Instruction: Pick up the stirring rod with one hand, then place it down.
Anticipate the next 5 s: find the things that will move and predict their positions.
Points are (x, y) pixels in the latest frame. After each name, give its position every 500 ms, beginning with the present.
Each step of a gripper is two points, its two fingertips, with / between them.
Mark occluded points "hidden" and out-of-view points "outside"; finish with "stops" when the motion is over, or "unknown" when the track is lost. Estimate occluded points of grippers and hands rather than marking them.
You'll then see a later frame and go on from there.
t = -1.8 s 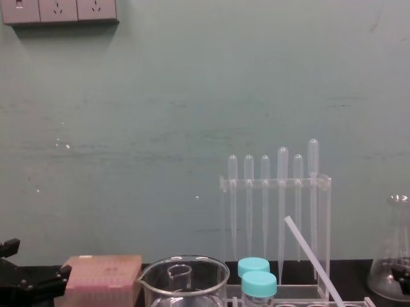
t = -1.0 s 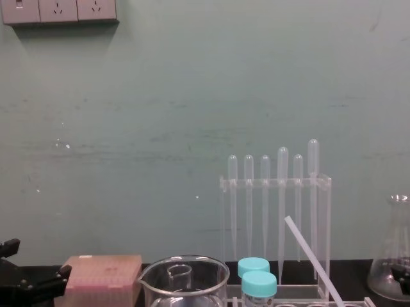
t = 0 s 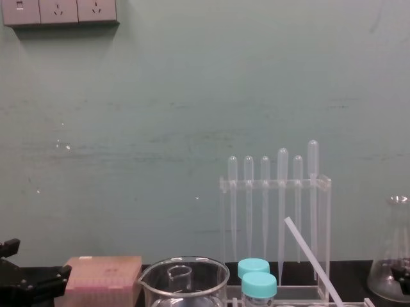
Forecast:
white stirring rod: (334, 293) (334, 293) (334, 293) (334, 293) (334, 293) (334, 293) (334, 293) (334, 293) (343, 242) (353, 177) (364, 152)
right gripper: (394, 271)/(409, 259) (388, 238)/(409, 227) (383, 205)/(409, 196) (336, 217)/(365, 207) (289, 240)/(319, 229) (286, 258)/(313, 249) (291, 255)/(310, 249) (296, 253)/(306, 249) (312, 198)/(322, 195) (332, 131)/(344, 127) (348, 104)/(361, 100)

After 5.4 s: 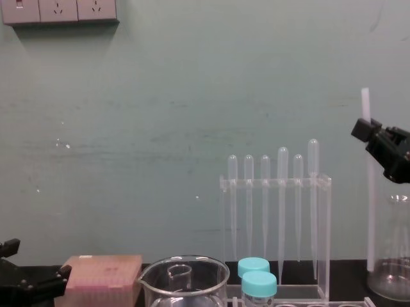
white stirring rod: (371, 180) (371, 181) (370, 178) (370, 178) (370, 178) (370, 178) (370, 178) (367, 183) (362, 192) (361, 219) (346, 250)
right gripper: (357, 129)/(370, 127) (356, 131)/(370, 128) (356, 129)/(370, 125) (356, 128)/(370, 125) (356, 128)/(370, 125) (356, 128)/(370, 125) (356, 128)/(370, 125) (351, 132)/(366, 128) (345, 138)/(359, 134) (340, 165)/(353, 162) (322, 197)/(335, 193)

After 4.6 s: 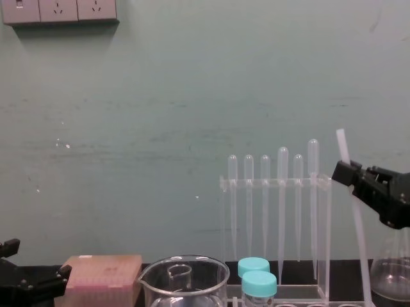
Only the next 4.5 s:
white stirring rod: (359, 225) (343, 256) (339, 282) (337, 285) (335, 289) stops
right gripper: (337, 172)/(350, 168) (318, 203)/(331, 200) (311, 232)/(321, 228) (306, 231)/(321, 221) (301, 231)/(320, 214) (301, 208)/(328, 188) (346, 188)/(383, 173) (370, 218)/(409, 206) (370, 226)/(409, 214) (370, 224)/(409, 212)

